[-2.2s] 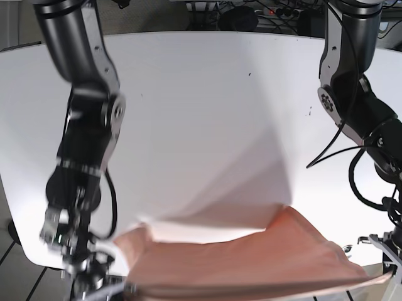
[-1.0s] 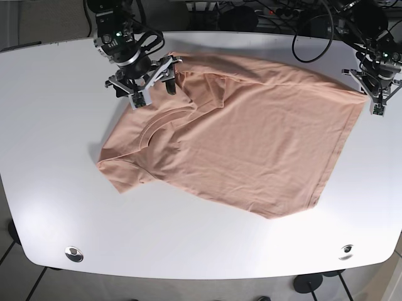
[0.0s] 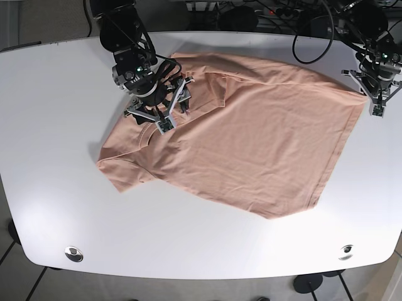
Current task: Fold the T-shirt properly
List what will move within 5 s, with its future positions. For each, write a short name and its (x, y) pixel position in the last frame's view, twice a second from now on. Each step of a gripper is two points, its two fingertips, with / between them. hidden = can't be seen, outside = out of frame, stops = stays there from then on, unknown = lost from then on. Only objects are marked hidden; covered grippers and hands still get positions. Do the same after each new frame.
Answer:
peach T-shirt: (235, 132) (233, 145) (245, 222) (245, 215) (235, 143) (234, 129) (234, 129) (234, 131) (234, 133) (234, 134) (233, 252)
robot's left gripper: (371, 102)/(370, 102) (363, 144)/(362, 144) (381, 279)/(380, 278) outside (373, 97)/(372, 97) (382, 90)/(365, 88) (384, 142)/(365, 140) (358, 183)/(336, 188) (317, 188)/(302, 188) (343, 206)/(343, 206) outside
robot's right gripper: (182, 112)/(159, 122) (145, 143)/(142, 143) (128, 293)/(125, 293) (105, 219)/(103, 218) (114, 101)/(112, 100) (109, 120)/(84, 109) (121, 141)/(99, 132) (118, 135)/(116, 135) (122, 135)/(120, 135) (113, 158)/(111, 158) outside

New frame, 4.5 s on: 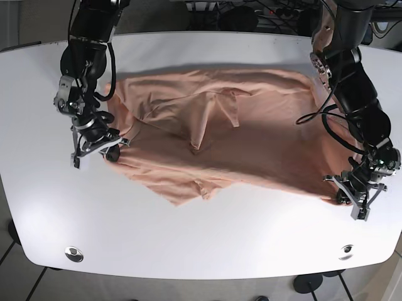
peach T-shirt: (234, 134) (233, 252) (234, 229) (236, 164) (237, 132) (237, 127) (237, 127) (237, 124) (236, 119) stops
robot's left gripper: (343, 206)/(343, 206) outside (388, 251)/(387, 251) (369, 139)/(368, 139) (376, 102)/(362, 100) (387, 112)/(367, 108) (375, 90)/(361, 88) (372, 90)/(371, 90) (394, 79)/(383, 78) (380, 124)/(364, 122) (375, 164)/(359, 165)
robot's right gripper: (113, 158)/(111, 158) outside (108, 256)/(106, 256) (121, 122)/(119, 122) (126, 80)/(114, 77) (124, 87)/(104, 86) (131, 73)/(112, 71) (121, 72)/(120, 71) (114, 66)/(113, 66) (115, 117)/(94, 115) (134, 168)/(113, 166)

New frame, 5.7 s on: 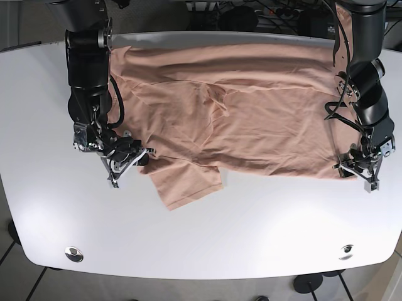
peach T-shirt: (235, 116) (235, 116) (234, 119) (234, 119) (237, 124) (239, 119) (239, 103) (241, 98) stops
robot's left gripper: (359, 177)/(346, 180) (372, 165)/(358, 168) (354, 176)/(334, 179) (354, 175)/(335, 180) (350, 186)/(349, 186) (367, 165)/(367, 165) (371, 119)/(368, 119) (381, 134)/(362, 132) (372, 112)/(354, 110) stops
robot's right gripper: (144, 161)/(142, 161) (149, 160)/(148, 160) (149, 160)/(148, 160) (149, 160)/(148, 160) (144, 173)/(143, 173) (125, 158)/(123, 158) (131, 105)/(130, 106) (135, 133)/(108, 134) (174, 134)/(150, 136) (171, 137)/(170, 137) (149, 103)/(148, 103)

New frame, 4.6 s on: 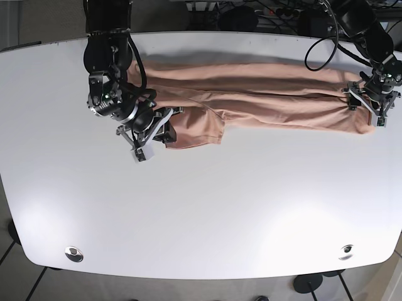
peach T-shirt: (242, 99) (242, 95) (242, 96) (242, 106) (236, 115) (231, 120) (226, 121) (216, 124) (205, 126) (198, 128) (198, 127)
robot's left gripper: (370, 112)/(352, 111) (371, 113)/(354, 112) (371, 113)/(353, 112) (371, 113)/(353, 111) (361, 124)/(344, 124) (372, 107)/(355, 111) (354, 122)/(345, 123) (304, 134)/(302, 133) (249, 143)/(246, 142) (220, 158)/(202, 146) (276, 131)/(272, 128)
robot's right gripper: (171, 140)/(170, 140) (141, 98)/(140, 99) (133, 91)/(110, 91) (160, 91)/(158, 91) (133, 121)/(131, 122) (133, 119)/(130, 119) (135, 119)/(132, 119) (137, 119)/(134, 120) (138, 120)/(135, 120) (137, 120)/(135, 120) (109, 140)/(88, 130)

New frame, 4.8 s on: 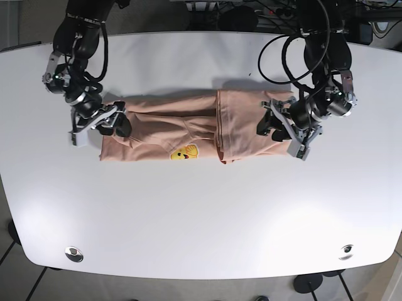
peach T-shirt: (198, 127) (197, 127) (188, 131) (179, 135) (189, 135) stops
robot's left gripper: (276, 144)/(263, 139) (295, 136)/(291, 135) (291, 130)/(287, 129) (238, 126)/(234, 125) (232, 126)/(229, 125) (255, 139)/(251, 138) (309, 139)/(305, 138) (290, 154)/(284, 151) (292, 174)/(273, 173) (296, 164)/(278, 163) (308, 168)/(290, 168)
robot's right gripper: (126, 135)/(111, 133) (112, 138)/(95, 127) (129, 133)/(127, 132) (153, 150)/(150, 151) (201, 143)/(198, 144) (236, 137)/(208, 153) (232, 147)/(202, 159) (245, 174)/(215, 186) (211, 111)/(191, 120) (215, 117)/(211, 119) (222, 109)/(201, 120)

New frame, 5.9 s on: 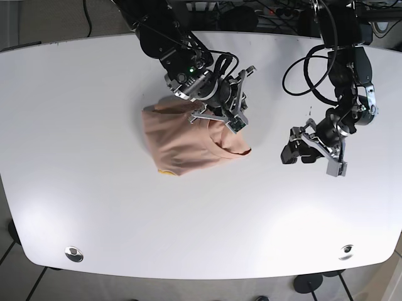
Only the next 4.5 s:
peach T-shirt: (193, 137) (192, 135) (191, 132) (190, 139) (190, 139) (203, 145) (208, 149) (220, 159) (222, 164) (222, 165)
robot's left gripper: (308, 168)/(290, 168) (286, 167)/(267, 164) (229, 145)/(222, 141) (246, 151)/(239, 147) (231, 126)/(224, 122) (264, 186)/(254, 183) (244, 159)/(232, 153) (258, 186)/(247, 183) (241, 175)/(229, 168) (245, 156)/(235, 150)
robot's right gripper: (240, 110)/(238, 112) (213, 135)/(185, 148) (170, 163)/(166, 163) (161, 177)/(157, 177) (140, 166)/(137, 166) (161, 133)/(157, 134) (144, 163)/(140, 164) (178, 134)/(175, 136) (195, 156)/(191, 157) (176, 142)/(173, 143)

